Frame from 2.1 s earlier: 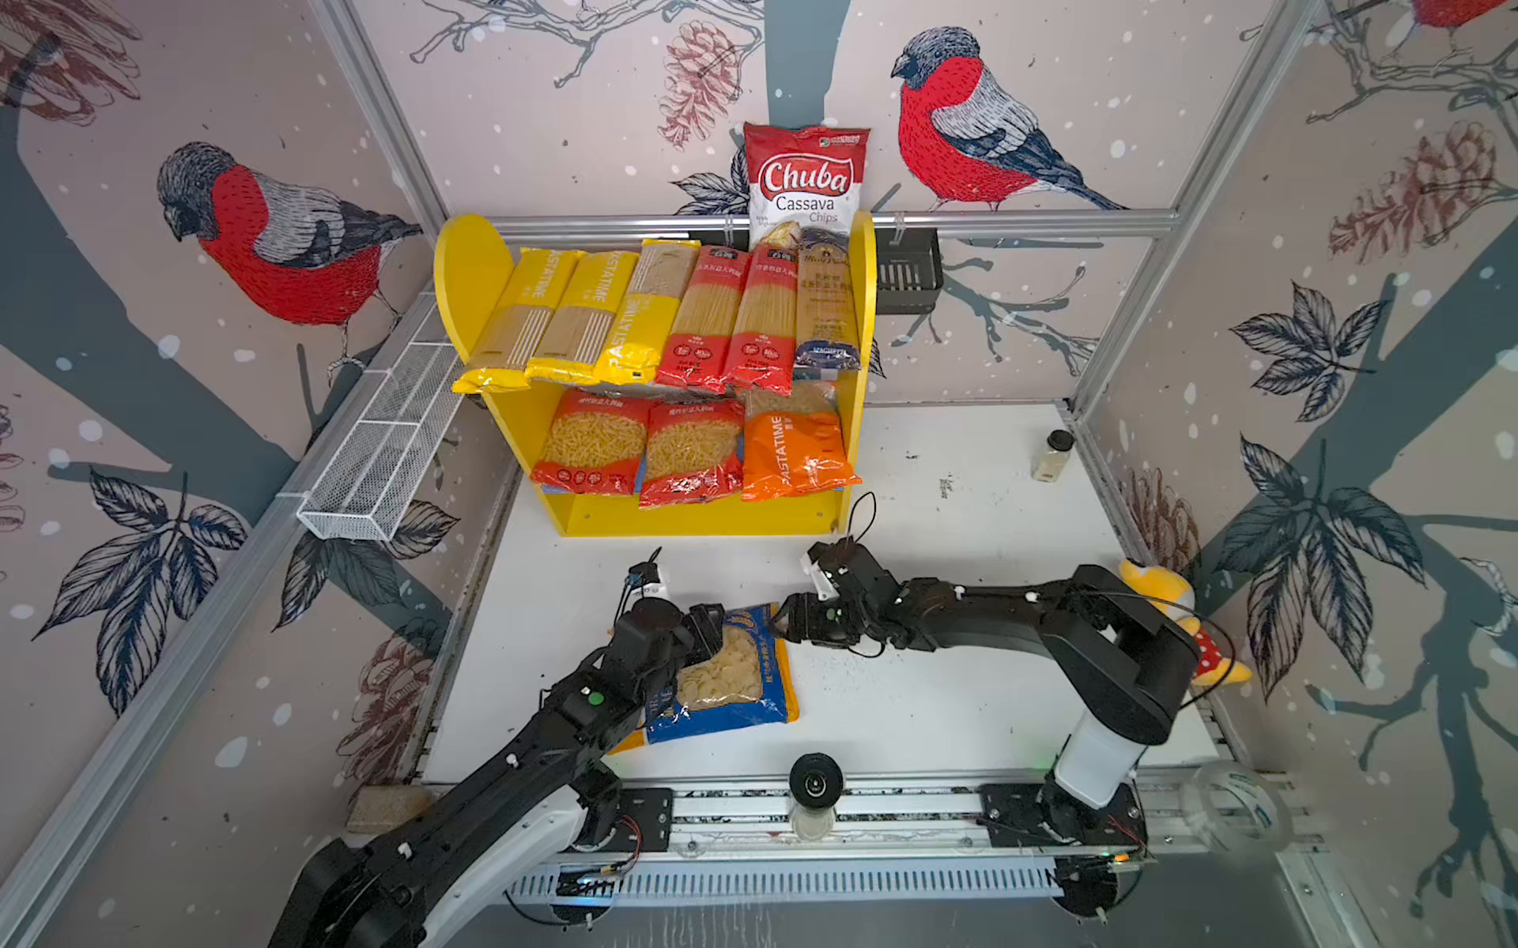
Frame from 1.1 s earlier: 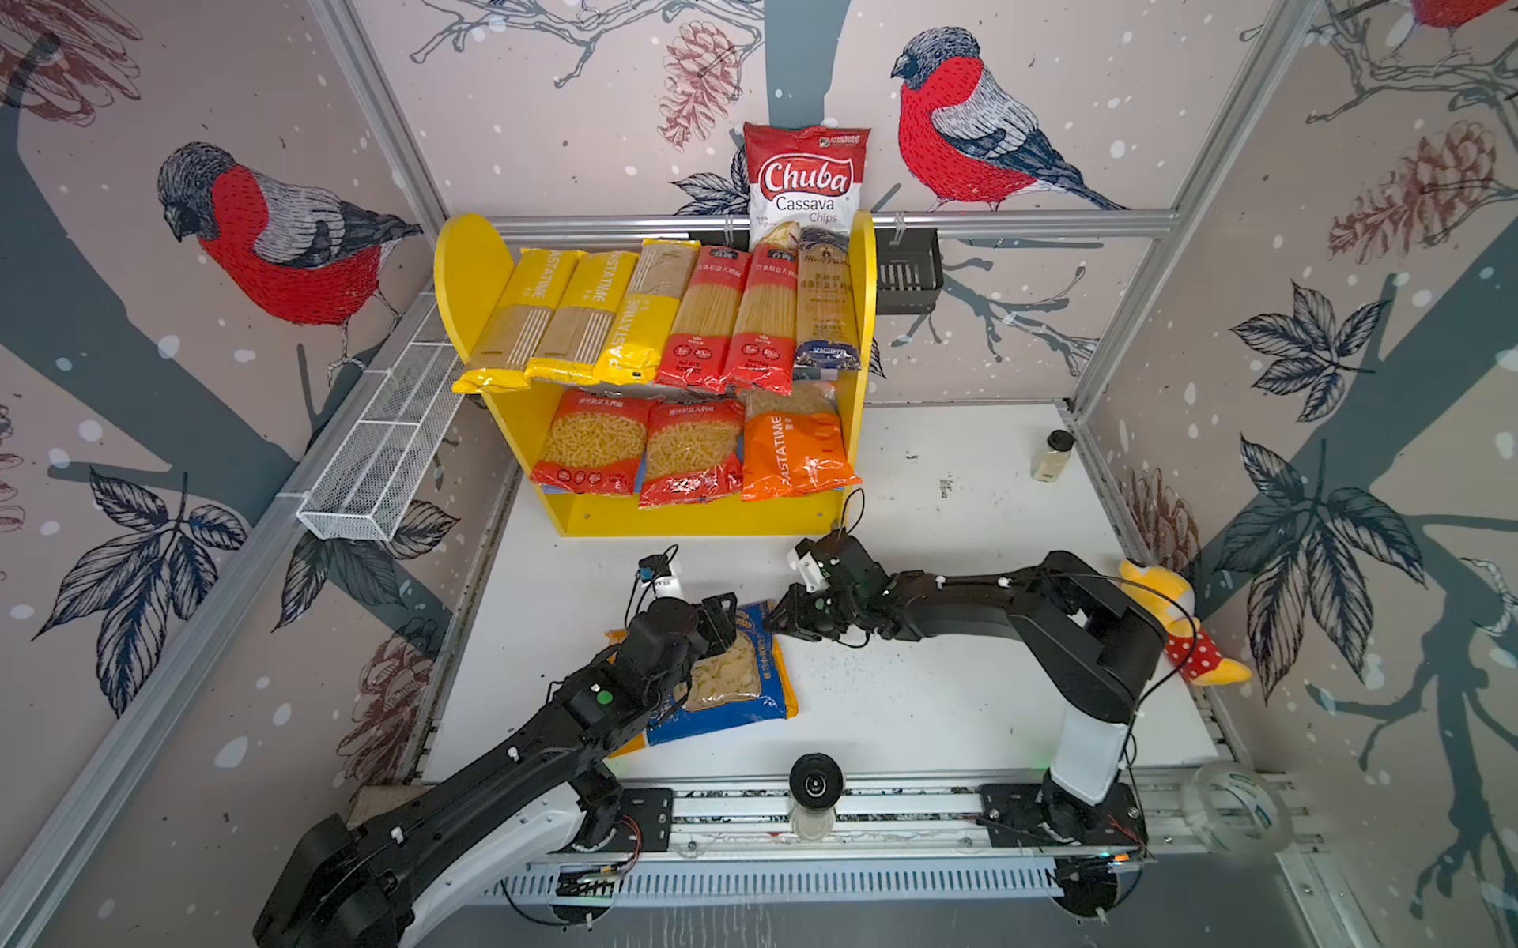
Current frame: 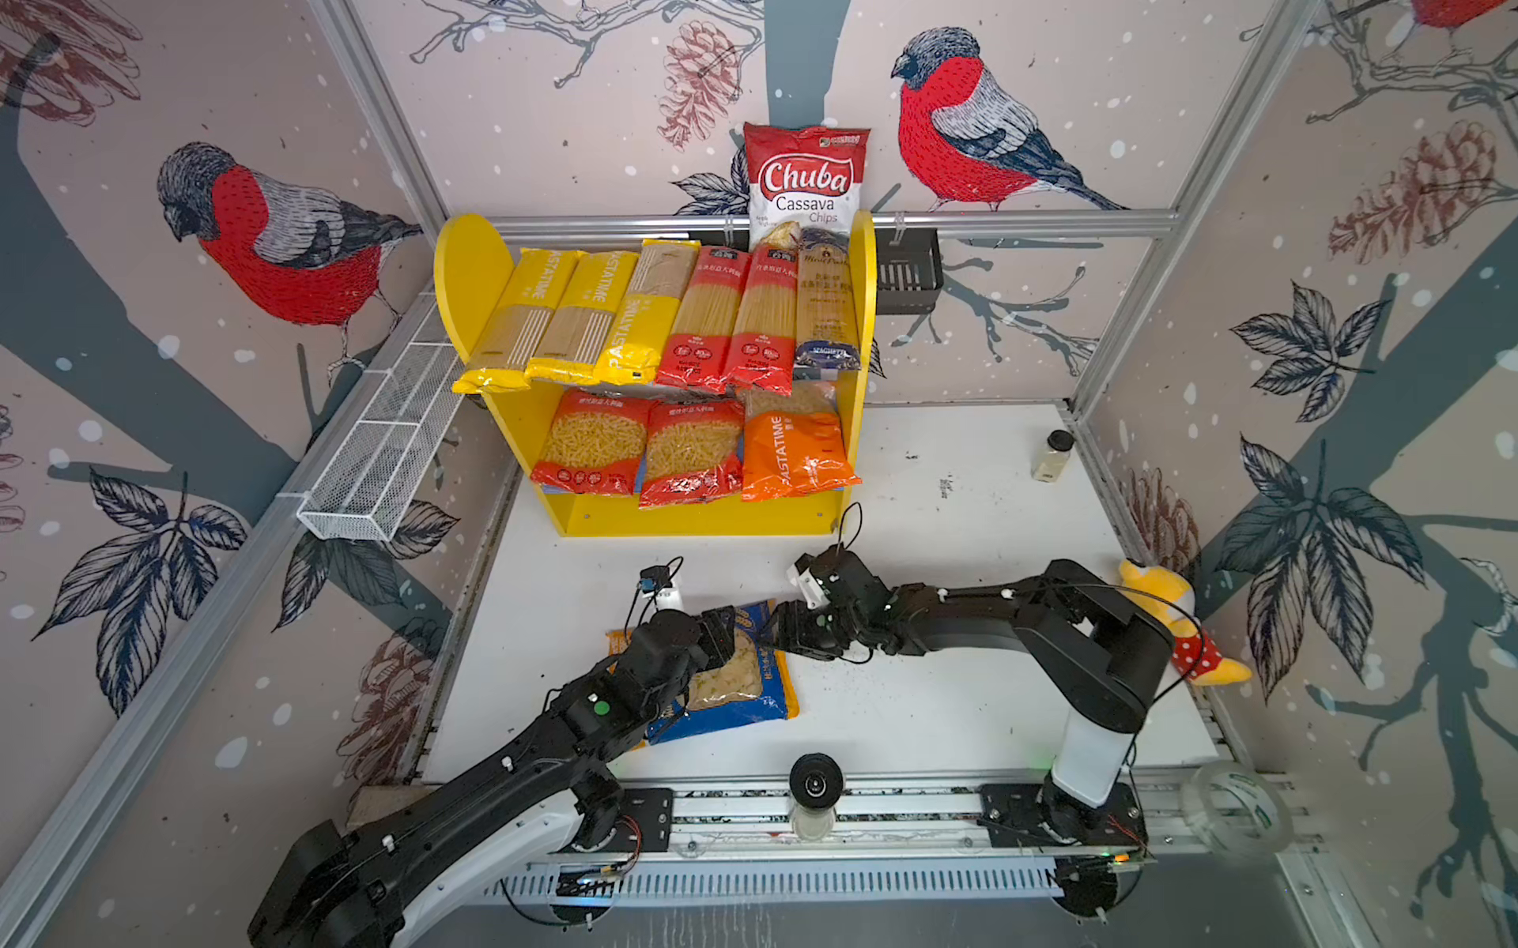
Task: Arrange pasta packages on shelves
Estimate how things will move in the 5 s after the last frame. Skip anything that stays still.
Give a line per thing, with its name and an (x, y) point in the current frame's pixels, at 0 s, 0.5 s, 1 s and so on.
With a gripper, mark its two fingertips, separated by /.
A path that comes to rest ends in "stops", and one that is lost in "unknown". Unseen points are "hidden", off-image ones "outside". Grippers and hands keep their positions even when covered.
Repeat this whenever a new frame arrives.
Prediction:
blue and orange pasta bag: (705, 675) (717, 666) (741, 648) (764, 630) (771, 620) (772, 612) (773, 604) (771, 600) (773, 600) (775, 600) (758, 601)
robot's left gripper: (702, 619)/(732, 611) (703, 618)/(732, 609) (731, 619)/(761, 617) (749, 674)/(777, 674) (745, 668)/(773, 667) (745, 676)/(773, 674) (715, 644)/(743, 635) (699, 602)/(731, 591) (708, 650)/(737, 634) (713, 647)/(742, 631) (690, 597)/(719, 581)
robot's right gripper: (756, 641)/(783, 647) (748, 643)/(753, 644) (804, 614)/(804, 614) (820, 604)/(821, 604) (813, 580)/(814, 580) (846, 580)/(846, 581) (816, 626)/(821, 628) (794, 641)/(816, 644) (827, 606)/(857, 613) (841, 598)/(874, 608) (784, 633)/(799, 635)

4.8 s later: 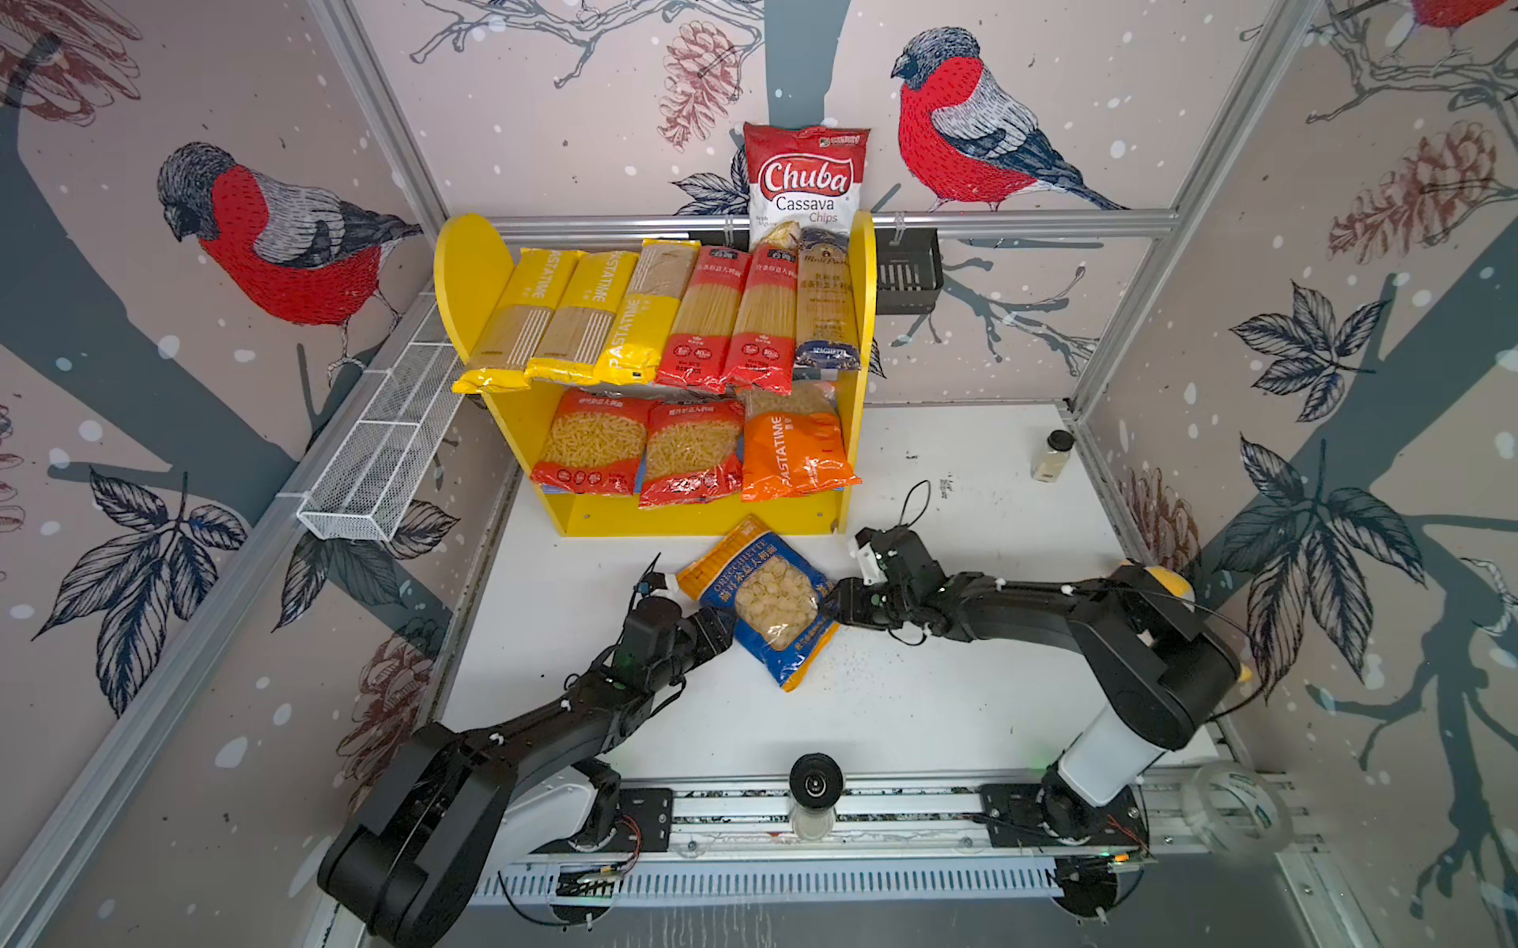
blue and orange pasta bag: (766, 600) (746, 602) (731, 602) (727, 593) (722, 585) (724, 562) (721, 536) (721, 540) (716, 545) (703, 545) (691, 543)
robot's left gripper: (706, 632)/(734, 615) (664, 593)/(696, 576) (672, 638)/(701, 618) (690, 619)/(700, 612) (691, 602)/(691, 602) (692, 573)/(692, 572) (690, 543)/(691, 543) (685, 548)/(688, 547) (666, 551)/(682, 543) (647, 581)/(677, 564) (622, 593)/(653, 566)
robot's right gripper: (820, 608)/(838, 611) (766, 632)/(792, 633) (769, 632)/(797, 634) (760, 643)/(767, 643) (764, 613)/(768, 612) (767, 590)/(770, 589) (764, 556)/(767, 556) (759, 563)/(762, 563) (756, 563)/(758, 563) (740, 565)/(741, 566) (729, 559)/(730, 559)

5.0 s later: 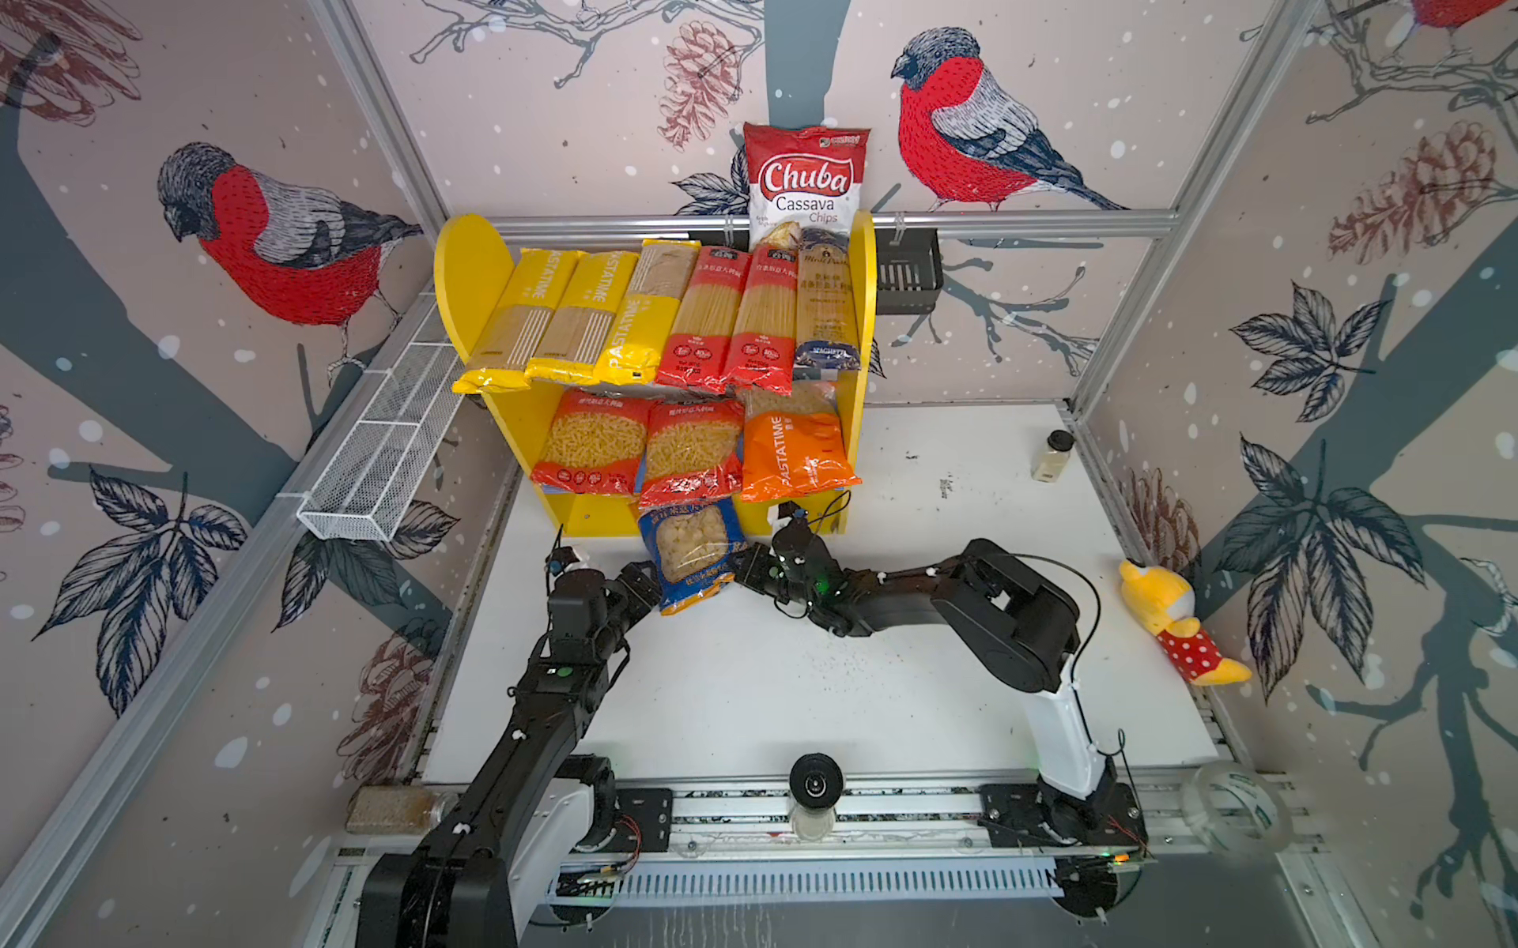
blue and orange pasta bag: (690, 543) (683, 538) (712, 538) (706, 522) (703, 512) (705, 515) (691, 505) (686, 501) stops
robot's left gripper: (621, 592)/(652, 565) (629, 603)/(656, 575) (667, 587)/(678, 573) (653, 564)/(672, 542) (664, 583)/(682, 564) (676, 566)/(684, 558) (663, 540)/(674, 530) (665, 564)/(677, 554) (680, 556)/(691, 546) (660, 543)/(670, 534) (658, 535)/(668, 525)
robot's right gripper: (728, 557)/(729, 557) (724, 551)/(725, 552) (747, 554)/(748, 555) (746, 538)/(746, 539) (732, 530)/(735, 542) (735, 559)/(738, 566) (715, 533)/(715, 535) (707, 525)/(708, 527) (725, 534)/(726, 537) (714, 540)/(714, 542) (732, 552)/(732, 555)

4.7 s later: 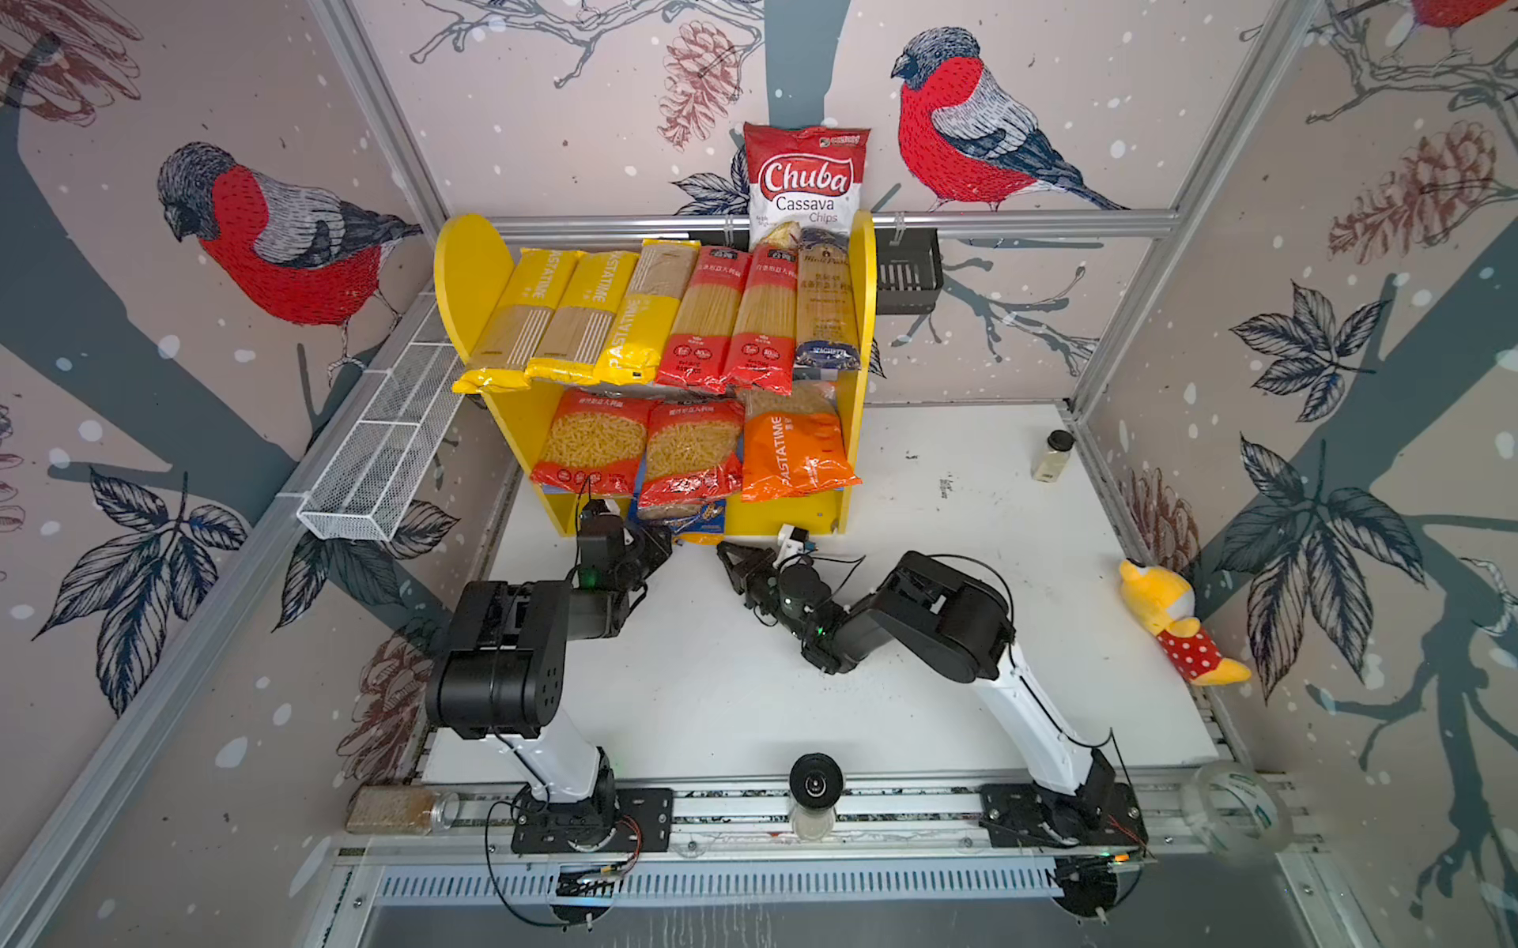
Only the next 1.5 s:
robot's left gripper: (660, 539)/(669, 529) (657, 539)/(670, 526) (657, 564)/(678, 544) (604, 538)/(655, 524)
robot's right gripper: (719, 544)/(719, 546) (742, 549)/(743, 553) (796, 563)/(799, 570) (986, 485)/(1011, 498)

